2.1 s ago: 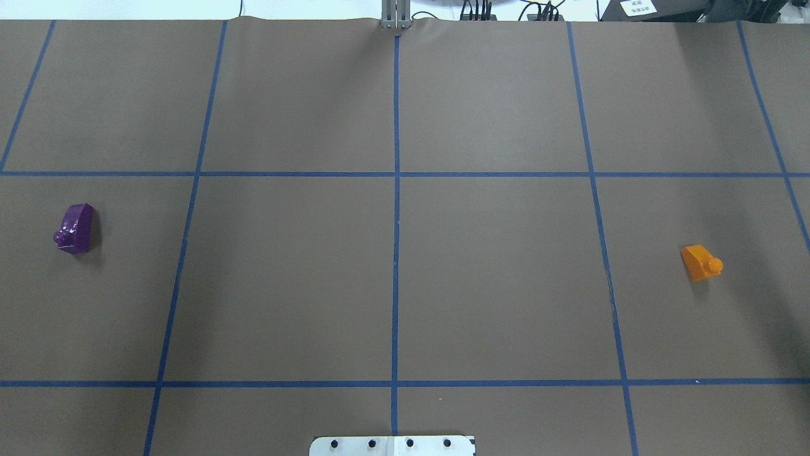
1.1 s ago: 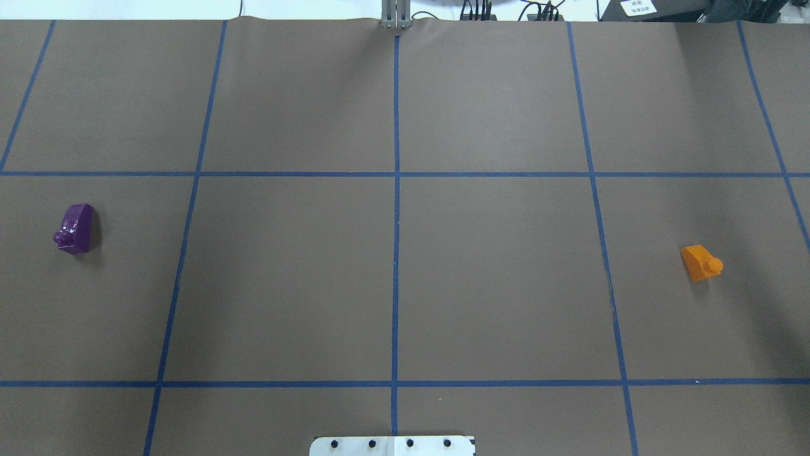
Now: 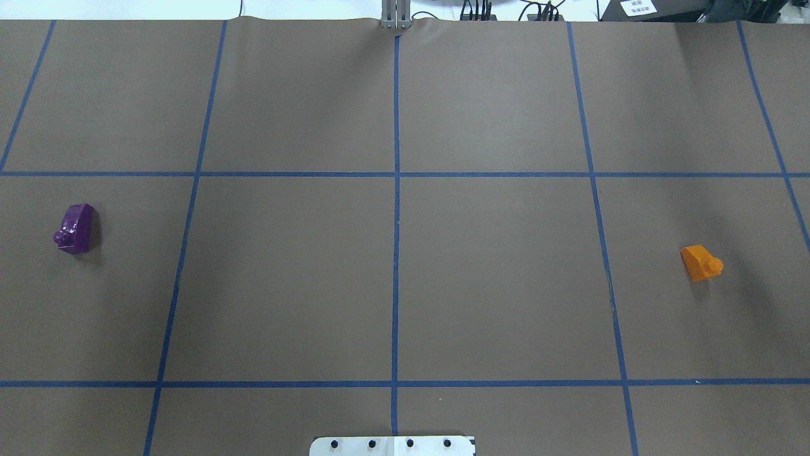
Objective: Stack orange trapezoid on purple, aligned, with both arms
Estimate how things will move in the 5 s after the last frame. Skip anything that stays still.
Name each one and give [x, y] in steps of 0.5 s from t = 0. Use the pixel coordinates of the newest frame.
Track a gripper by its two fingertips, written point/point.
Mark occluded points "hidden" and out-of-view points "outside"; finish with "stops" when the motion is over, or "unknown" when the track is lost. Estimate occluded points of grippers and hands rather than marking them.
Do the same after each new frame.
purple trapezoid block: [76, 229] [76, 229] [76, 229] [76, 229] [76, 229] [76, 229] [80, 227] [124, 224] [202, 222] [281, 220] [358, 239]
robot's left gripper: outside outside/[11, 167] [31, 195]/[80, 196] [43, 216]/[92, 217] [48, 230]/[96, 232] [56, 237]/[89, 238] [63, 237]/[85, 238] [80, 228]/[97, 229] [136, 200]/[155, 201] [253, 215]/[272, 217] [352, 248]/[371, 249]
robot's right gripper: outside [775, 110]/outside [770, 114]/outside stops

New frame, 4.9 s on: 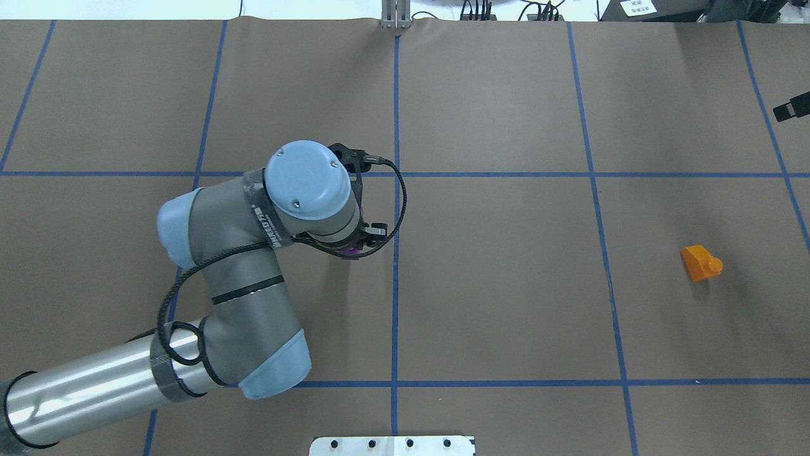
purple trapezoid block: [352, 234] [390, 262] hidden hidden hidden hidden hidden hidden [395, 277] stops
robot's left gripper: [342, 243]/[360, 245] [384, 274]/[403, 275] [386, 280]/[405, 281] [386, 282]/[404, 283] [386, 283]/[405, 285] [387, 284]/[405, 285] [386, 288]/[409, 289] [379, 285]/[420, 288] [304, 261]/[360, 271] [109, 192]/[169, 215] outside
robot's right gripper: [770, 117]/outside [770, 118]/outside [770, 119]/outside [771, 120]/outside [773, 123]/outside [773, 123]/outside [773, 123]/outside [773, 124]/outside [760, 137]/[804, 124] [727, 179]/[771, 169] [724, 230]/[769, 222]

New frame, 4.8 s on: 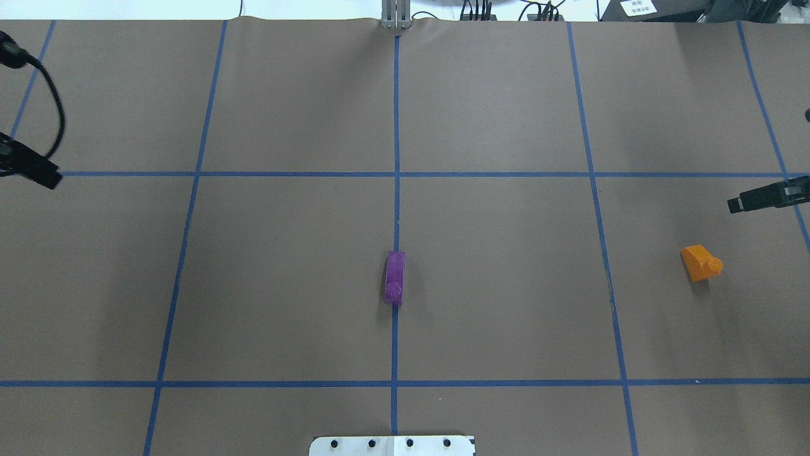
orange trapezoid block: [701, 262] [701, 262] [701, 262] [687, 255] [673, 249] [659, 242] [595, 200] [522, 192] [456, 223] [410, 260] [394, 281]
robot's left gripper: outside/[51, 181] outside outside outside outside outside outside outside outside outside outside
robot's right gripper: [725, 209]/[769, 201] [716, 248]/[762, 240] [690, 263]/[731, 256] [683, 266]/[716, 261] [681, 263]/[696, 261] [650, 245]/[665, 242] [581, 191]/[597, 189] [509, 183]/[527, 184] [433, 223]/[453, 225] [391, 261]/[410, 263] [383, 281]/[402, 282]

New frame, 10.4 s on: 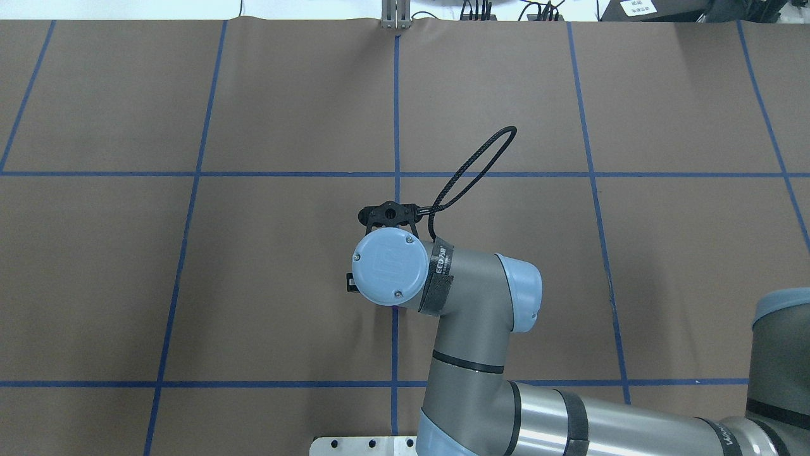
robot's right gripper: [375, 285]/[414, 282] [368, 270]/[419, 267] [414, 183]/[467, 182] [568, 102]/[619, 94] [755, 118]/[804, 108] outside outside outside outside outside outside

